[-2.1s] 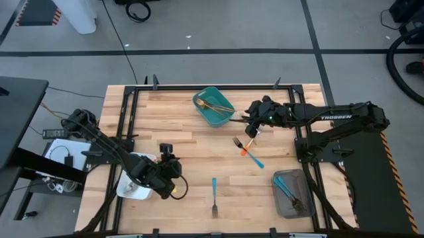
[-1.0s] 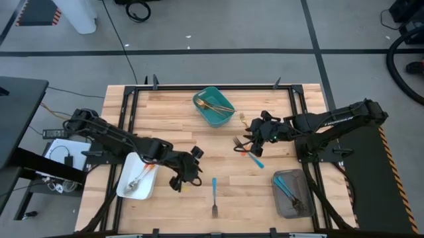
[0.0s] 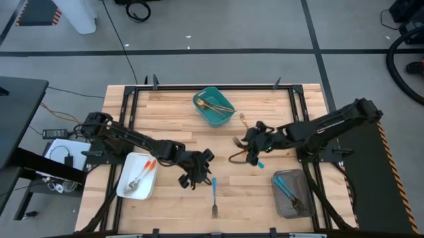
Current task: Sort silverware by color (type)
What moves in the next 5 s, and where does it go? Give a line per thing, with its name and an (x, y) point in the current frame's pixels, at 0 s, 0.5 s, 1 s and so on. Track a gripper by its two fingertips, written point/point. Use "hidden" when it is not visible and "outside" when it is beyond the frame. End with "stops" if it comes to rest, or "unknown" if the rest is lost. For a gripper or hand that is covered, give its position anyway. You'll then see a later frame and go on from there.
blue-handled fork: (248, 152) (248, 152) (248, 152) (249, 152) (250, 152) (249, 151) (247, 150) (253, 154) (259, 157) (266, 164) (274, 173)
robot's left gripper: (211, 175)/(207, 179) (202, 176)/(198, 180) (196, 172)/(192, 176) (192, 162)/(189, 167) (187, 153)/(185, 159) (186, 150)/(183, 156) (186, 150)/(184, 156) (186, 150)/(184, 156) (187, 148)/(185, 153) (190, 148)/(187, 154) (195, 151)/(192, 157)
robot's right gripper: (240, 145)/(242, 139) (234, 156)/(235, 151) (245, 153)/(248, 149) (250, 154)/(251, 151) (250, 153)/(251, 153) (250, 151)/(250, 151) (248, 151)/(248, 151) (253, 155)/(253, 154) (258, 159)/(259, 159) (269, 165)/(269, 165) (277, 175)/(277, 175)

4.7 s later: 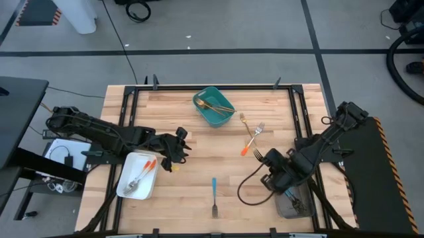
blue-handled fork: (270, 168) (277, 177) (280, 181) (284, 185) (287, 189) (290, 191) (291, 193) (292, 194) (293, 196) stops
robot's left gripper: (191, 149)/(189, 155) (196, 152)/(194, 158) (200, 154)/(197, 159) (203, 152)/(200, 157) stops
robot's right gripper: (272, 169)/(272, 169) (280, 178)/(280, 178) (284, 183)/(284, 183) (288, 189)/(288, 189) (293, 192)/(293, 192) (293, 192)/(293, 192) (293, 193)/(294, 193) (295, 195)/(295, 195) (295, 195)/(298, 193) (295, 192)/(299, 190) (295, 190)/(299, 188)

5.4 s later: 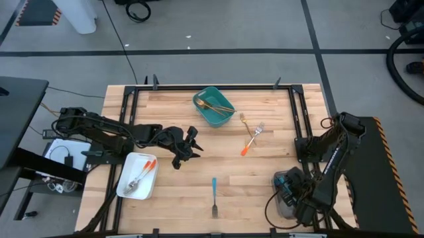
robot's left gripper: (203, 150)/(201, 156) (202, 151)/(199, 156) (199, 151)/(196, 157) (197, 152)/(195, 157) (197, 152)/(195, 158) (203, 150)/(201, 156) (214, 150)/(212, 157) (218, 149)/(217, 156) (219, 154)/(217, 160) (218, 156)/(216, 163) (212, 158)/(210, 164)
robot's right gripper: (295, 185)/(298, 182) (291, 179)/(295, 176) (287, 171)/(291, 168) (281, 164)/(284, 160) (274, 155)/(276, 151) (270, 149)/(272, 145) (272, 146)/(274, 142) (269, 143)/(272, 139) (262, 137)/(265, 134) (257, 136)/(258, 132) (251, 138)/(252, 134)

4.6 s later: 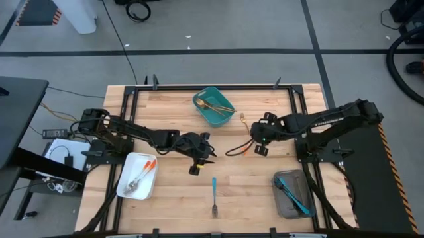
orange-handled fork: (253, 139) (253, 139) (253, 139) (253, 139) (253, 139) (252, 138) (251, 138) (248, 138) (245, 138) (243, 141) (240, 143)
robot's left gripper: (216, 157)/(215, 163) (212, 158)/(211, 164) (213, 158)/(211, 164) (202, 158)/(201, 164) (192, 161)/(190, 167) (191, 163)/(189, 168) (190, 163)/(188, 169) (191, 163)/(189, 169) (190, 161)/(188, 167) stops
robot's right gripper: (255, 136)/(256, 132) (251, 138)/(251, 134) (255, 140)/(255, 136) (257, 137)/(255, 134) (256, 139)/(254, 136) (256, 139)/(255, 138) (256, 139)/(255, 138) (252, 138)/(252, 138) (250, 138)/(249, 138) (249, 141)/(249, 140) (246, 147)/(245, 146)

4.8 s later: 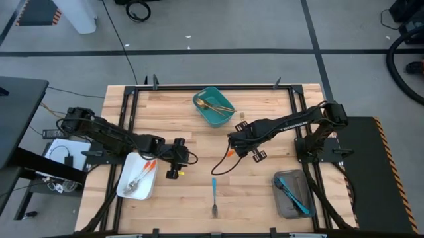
orange-handled fork: (241, 142) (238, 145) (234, 149) (231, 150) (227, 152) (224, 154) (220, 156) (217, 157) (214, 157) (210, 157) (201, 157)
robot's left gripper: (189, 160)/(188, 166) (190, 161)/(189, 166) (189, 164)/(188, 170) (196, 159)/(195, 165) (207, 151)/(207, 157) (210, 148)/(209, 159) (210, 155)/(207, 162) (214, 160)/(212, 164) (213, 160)/(213, 160) (213, 161)/(213, 161) (209, 162)/(209, 162)
robot's right gripper: (248, 144)/(247, 144) (242, 150)/(242, 149) (236, 152)/(236, 151) (232, 152)/(232, 151) (228, 154)/(228, 153) (221, 153)/(221, 152) (219, 158)/(219, 158) (219, 158)/(219, 157) (219, 157)/(218, 156) (222, 157)/(220, 150) (227, 147)/(225, 140)

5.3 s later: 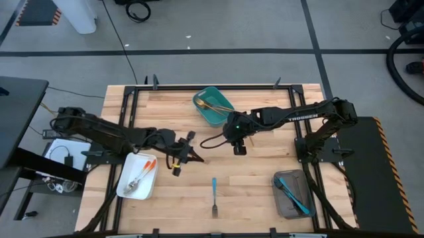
orange-handled fork: (192, 157) hidden hidden hidden (144, 165) (136, 169) (133, 174) (133, 180) stops
robot's left gripper: (204, 161)/(204, 161) (194, 154)/(194, 154) (180, 155)/(180, 155) (165, 158)/(165, 158) (157, 159)/(157, 160) (145, 158)/(146, 158) (140, 159)/(140, 159) (138, 172)/(138, 172) (138, 179)/(139, 181) (148, 176)/(151, 180) (170, 164)/(172, 169)
robot's right gripper: (226, 143)/(225, 136) (227, 128)/(228, 121) (227, 126)/(229, 119) (228, 123)/(229, 116) (227, 121)/(228, 114) (226, 122)/(228, 115) stops

